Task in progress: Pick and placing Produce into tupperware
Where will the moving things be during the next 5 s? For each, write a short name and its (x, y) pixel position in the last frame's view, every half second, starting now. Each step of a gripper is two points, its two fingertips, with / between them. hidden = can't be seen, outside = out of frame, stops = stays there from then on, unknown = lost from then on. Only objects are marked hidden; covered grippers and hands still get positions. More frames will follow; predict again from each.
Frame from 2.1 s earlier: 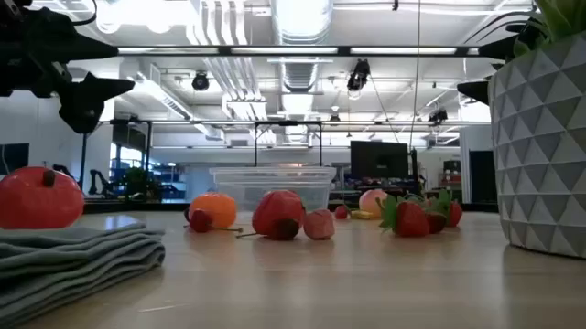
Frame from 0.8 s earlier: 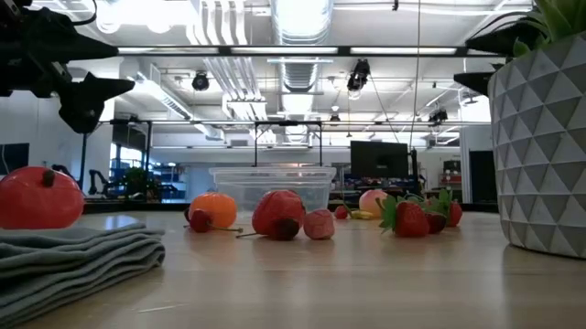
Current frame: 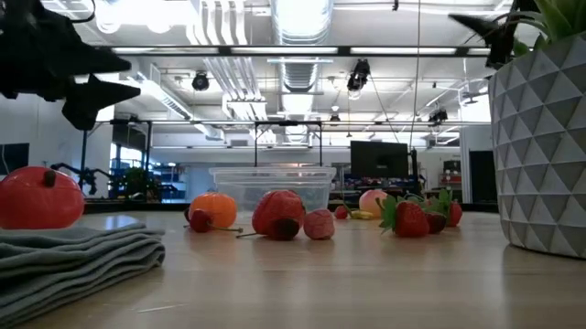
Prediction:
small red fruit: (425, 209) (425, 209) (425, 209) (425, 209) (425, 209) (425, 209) (425, 209) (425, 209) (406, 209) (337, 208) (268, 207)
robot's left gripper: (138, 96)/(131, 76) (137, 51)/(133, 23) (137, 56)/(135, 29) (137, 60)/(136, 34) (137, 61)/(136, 33) (137, 62)/(136, 33) (136, 68)/(136, 41) stops
robot's right gripper: outside/(445, 13) (449, 92)/(479, 110) (423, 91)/(454, 96) (411, 98)/(428, 103) (435, 153)/(443, 151) (425, 195)/(432, 191) (433, 217)/(439, 211) (428, 219)/(433, 215) (413, 195)/(417, 194) (314, 110)/(322, 120) (274, 129)/(291, 144)

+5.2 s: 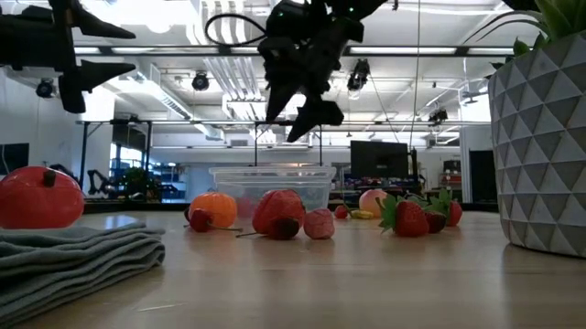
large red tomato: (39, 197) (39, 197) (39, 197) (39, 197) (39, 197) (39, 197) (39, 197) (39, 197) (41, 197) (41, 197) (54, 190)
robot's left gripper: (135, 68)/(137, 42) (138, 72)/(139, 46) (110, 130)/(100, 117) (70, 155)/(33, 148) (78, 163)/(27, 146) (82, 176)/(1, 164) (85, 200)/(3, 200) (81, 219)/outside (76, 224)/(8, 234) stops
robot's right gripper: (270, 121)/(290, 140) (334, 90)/(354, 97) (369, 119)/(385, 119) (372, 127)/(387, 127) (370, 117)/(384, 113) (371, 119)/(383, 114) (372, 119)/(382, 115) (373, 119)/(381, 115) (375, 119)/(380, 114) (375, 119)/(380, 114) (370, 99)/(378, 97)

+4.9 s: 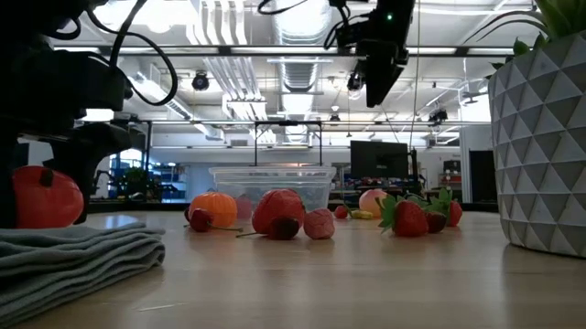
large red tomato: (41, 197) (106, 160) (170, 124) (230, 116) (261, 139) (265, 178) (279, 198) (272, 199) (266, 199) stops
robot's left gripper: (75, 223)/(11, 231) (67, 223)/outside (167, 131)/(146, 134) (263, 116)/(262, 115) (270, 152)/(271, 155) (261, 174)/(265, 177) (247, 123)/(253, 119) (222, 69)/(237, 42) (190, 92)/(208, 68) (182, 113)/(199, 95) (183, 117)/(199, 100)
robot's right gripper: (371, 106)/(378, 103) (376, 74)/(387, 74) (381, 71)/(394, 71) (396, 72)/(407, 72) (424, 85)/(438, 85) (407, 94)/(428, 96) (395, 145)/(411, 141) (371, 176)/(379, 175) (388, 198)/(392, 190) (381, 204)/(384, 197) (372, 220)/(377, 211)

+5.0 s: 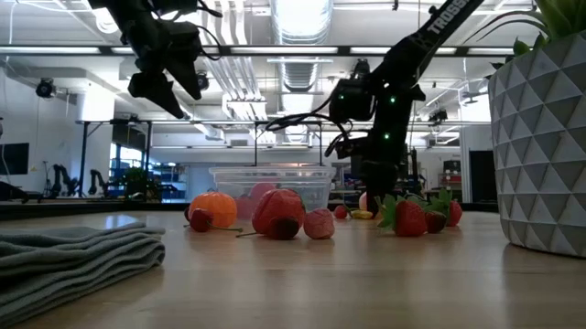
pale orange peach: (374, 204) (374, 204) (371, 203) (370, 203) (370, 203) (370, 203) (371, 203) (371, 203) (372, 204) (371, 199) (351, 170)
robot's left gripper: (183, 117)/(199, 100) (183, 117)/(199, 100) (186, 115)/(203, 98) (185, 116)/(202, 99) (186, 116)/(202, 99) (189, 113)/(207, 93) stops
robot's right gripper: (372, 220)/(377, 211) (372, 216)/(376, 210) (352, 176)/(359, 176) (336, 155)/(344, 156) (370, 188)/(379, 185) (367, 202)/(385, 198) (369, 220)/(384, 214) (364, 214)/(379, 209) (365, 214)/(380, 209) (367, 213)/(379, 209) (345, 169)/(357, 172)

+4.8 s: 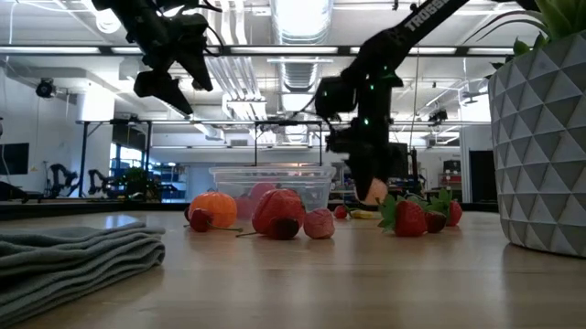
pale orange peach: (371, 191) (322, 139) (284, 198) (273, 199) stops
robot's left gripper: (192, 112)/(211, 92) (191, 113)/(208, 93) (175, 119)/(190, 102) (177, 120)/(191, 104) (235, 137)/(245, 128) (262, 159)/(274, 152) (269, 176)/(276, 176) (276, 186)/(286, 186) (279, 201)/(289, 200) (273, 206)/(283, 205) (276, 205)/(283, 205)
robot's right gripper: (362, 198)/(374, 197) (311, 141)/(322, 150) (302, 163)/(315, 172) (300, 129)/(321, 131) (353, 121)/(374, 119) (395, 95)/(418, 94) (421, 103)/(451, 104) (424, 117)/(454, 116) (425, 113)/(454, 112) stops

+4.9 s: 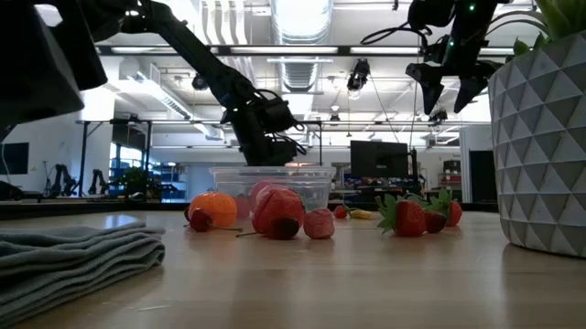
small red fruit: (240, 207) (240, 207) (240, 207) (244, 208) (249, 209) stops
green pear: hidden hidden (267, 122) (259, 151) (250, 181) (245, 199) stops
robot's left gripper: (276, 205)/(283, 205) (274, 181)/(282, 179) (266, 135)/(273, 121) (254, 176)/(259, 170) (250, 181)/(258, 174) (257, 141)/(264, 127) (228, 104)/(233, 82) (155, 149)/(171, 141) (128, 187)/(141, 193) (145, 188)/(158, 187) (150, 184)/(164, 182)
robot's right gripper: (428, 115)/(456, 112) (428, 115)/(455, 112) (415, 112)/(436, 111) (406, 110)/(427, 117) (409, 108)/(429, 120) (440, 107)/(449, 125) (476, 144)/(452, 152) (465, 166)/(458, 177) (440, 157)/(465, 175) (457, 185)/(445, 193) (470, 215)/(449, 214)

